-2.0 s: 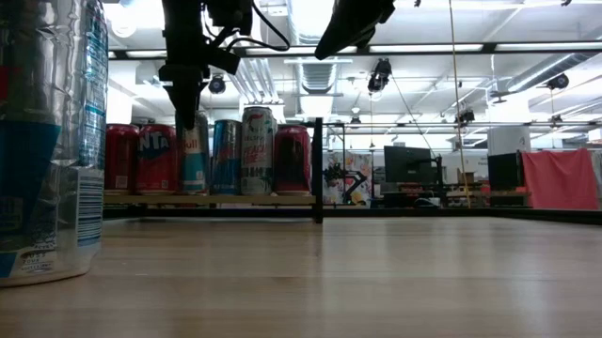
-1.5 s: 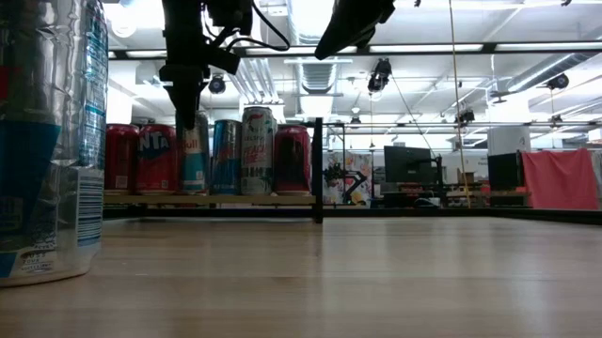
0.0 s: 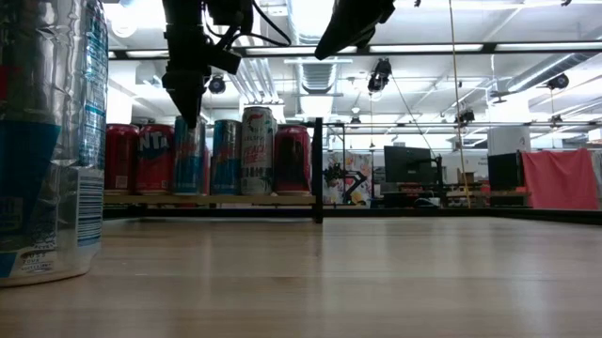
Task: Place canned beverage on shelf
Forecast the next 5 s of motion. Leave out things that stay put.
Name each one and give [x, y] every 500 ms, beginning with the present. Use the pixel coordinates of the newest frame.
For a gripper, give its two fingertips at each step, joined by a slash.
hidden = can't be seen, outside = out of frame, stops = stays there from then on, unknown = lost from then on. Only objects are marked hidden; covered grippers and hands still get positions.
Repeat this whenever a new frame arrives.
robot's left gripper: [195, 115]/[191, 126] [196, 87]/[196, 94] [176, 99]/[176, 99] [182, 111]/[182, 111] [189, 126]/[189, 126] [201, 121]/[201, 121] [205, 79]/[205, 79] [195, 108]/[195, 108] [197, 121]/[197, 121] [199, 121]/[199, 121] [212, 106]/[212, 106]
robot's right gripper: [320, 57]/[320, 57] [309, 51]/[309, 51] [289, 33]/[289, 33] [282, 32]/[282, 32] [283, 39]/[283, 39] stops

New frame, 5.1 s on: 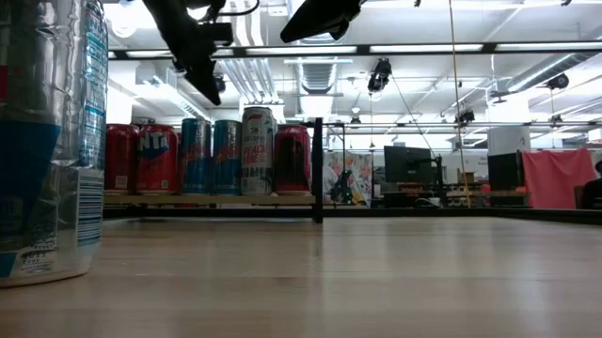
robot's left gripper: [217, 104]/[217, 104] [224, 123]/[224, 123] [221, 118]/[221, 118] [222, 117]/[222, 117] [227, 115]/[227, 115] [225, 120]/[225, 120] [224, 120]/[224, 120] [225, 112]/[225, 112] [210, 107]/[210, 107] [223, 66]/[223, 66] [218, 25]/[218, 25]
robot's right gripper: [284, 39]/[284, 40] [284, 40]/[284, 40] [284, 40]/[284, 40] [284, 39]/[284, 40] [284, 39]/[284, 40] [284, 41]/[284, 41] [284, 41]/[284, 41] [284, 41]/[284, 41] [284, 42]/[285, 42] [285, 43]/[285, 43] [346, 74]/[346, 74]

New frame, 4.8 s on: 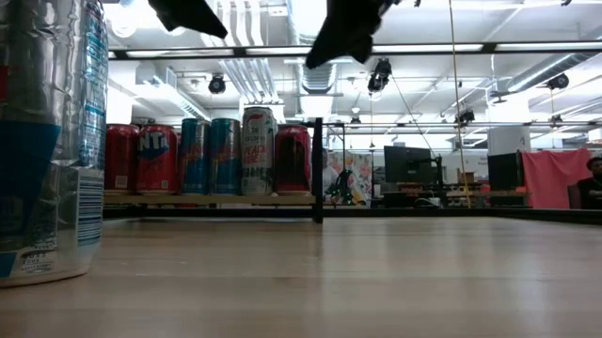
blue and silver Red Bull can: hidden hidden hidden hidden hidden hidden hidden hidden hidden [430, 84] [317, 72]
robot's left gripper: [225, 35]/[225, 35] [216, 22]/[216, 22] [216, 22]/[216, 22] [216, 23]/[216, 23] [216, 23]/[216, 23] [216, 24]/[216, 24] [216, 24]/[216, 24] [216, 24]/[216, 24] [216, 23]/[216, 23] [237, 22]/[236, 21] [225, 54]/[224, 53]
robot's right gripper: [308, 65]/[308, 66] [432, 51]/[432, 52] [564, 15]/[564, 15] [599, 33]/[599, 34] outside outside outside outside outside [420, 60]/[429, 79] [303, 89]/[314, 94]

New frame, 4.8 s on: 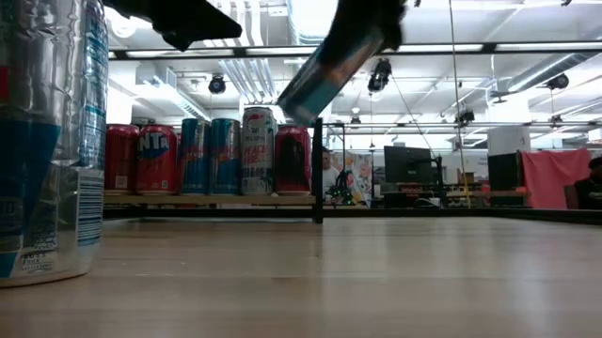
blue and silver Red Bull can: [333, 71] [293, 74] [253, 76] [235, 71] [222, 62] [207, 18] [194, 3] [184, 2] [175, 2] [180, 5] [189, 9]
robot's left gripper: [239, 30]/[239, 29] [216, 74]/[210, 69] [215, 79]/[215, 83] [219, 83]/[219, 89] [220, 84]/[222, 89] [209, 35]/[214, 38] [204, 8]/[208, 8] [194, 5]/[198, 1] [188, 9]/[190, 6] [195, 10]/[197, 8] [202, 13]/[205, 11]
robot's right gripper: [329, 64]/[339, 75] [275, 93]/[285, 96] [245, 65]/[256, 69] [223, 62]/[235, 68] [217, 56]/[229, 63] outside/[223, 8] outside [191, 1]/[202, 19] outside outside outside

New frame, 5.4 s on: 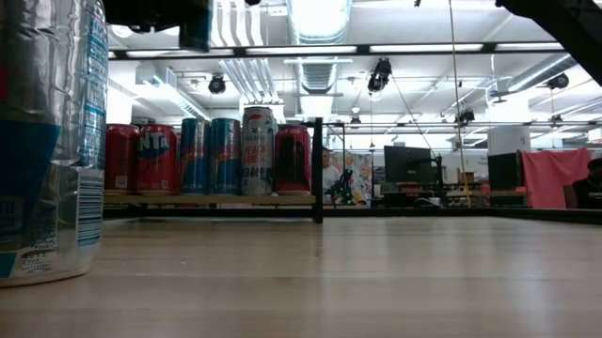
blue and silver Red Bull can: [197, 12] [222, 31] [224, 72] [216, 96] [217, 106] [214, 109] [213, 116] [212, 123] [212, 126] [213, 128] [213, 132]
robot's left gripper: [195, 16]/[204, 12] [173, 20]/[188, 18] [163, 16]/[180, 15] stops
robot's right gripper: outside outside/[222, 9] [211, 41]/[224, 51] [205, 61]/[218, 70] [205, 71]/[219, 79] [202, 74]/[216, 82] [199, 86]/[213, 93] [199, 89]/[213, 96] [199, 90]/[213, 97] [199, 93]/[214, 101] [199, 98]/[214, 106]

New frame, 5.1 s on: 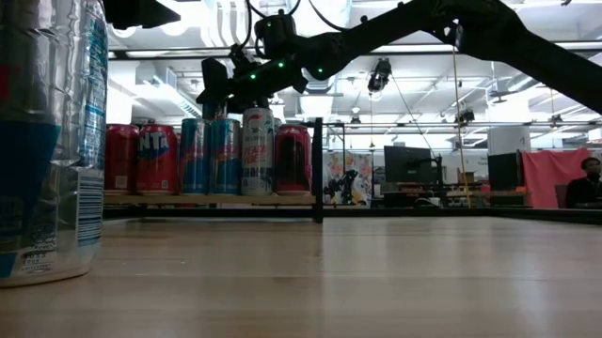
robot's left gripper: [164, 17]/[181, 18] [164, 17]/[181, 18] [164, 17]/[181, 18] [164, 17]/[181, 18] [164, 17]/[181, 18] [166, 17]/[182, 16] [212, 18]/[224, 15] [216, 77]/[228, 80] [212, 110]/[224, 110] [213, 113]/[228, 110] [215, 134]/[230, 132]
robot's right gripper: [199, 98]/[214, 106] [199, 103]/[215, 110] [198, 102]/[215, 110] [202, 67]/[219, 77] [204, 38]/[219, 50] [225, 19]/[239, 32] outside/[308, 9] [330, 41]/[337, 43] [347, 72]/[356, 75] [357, 92]/[367, 97] [358, 94]/[368, 98]

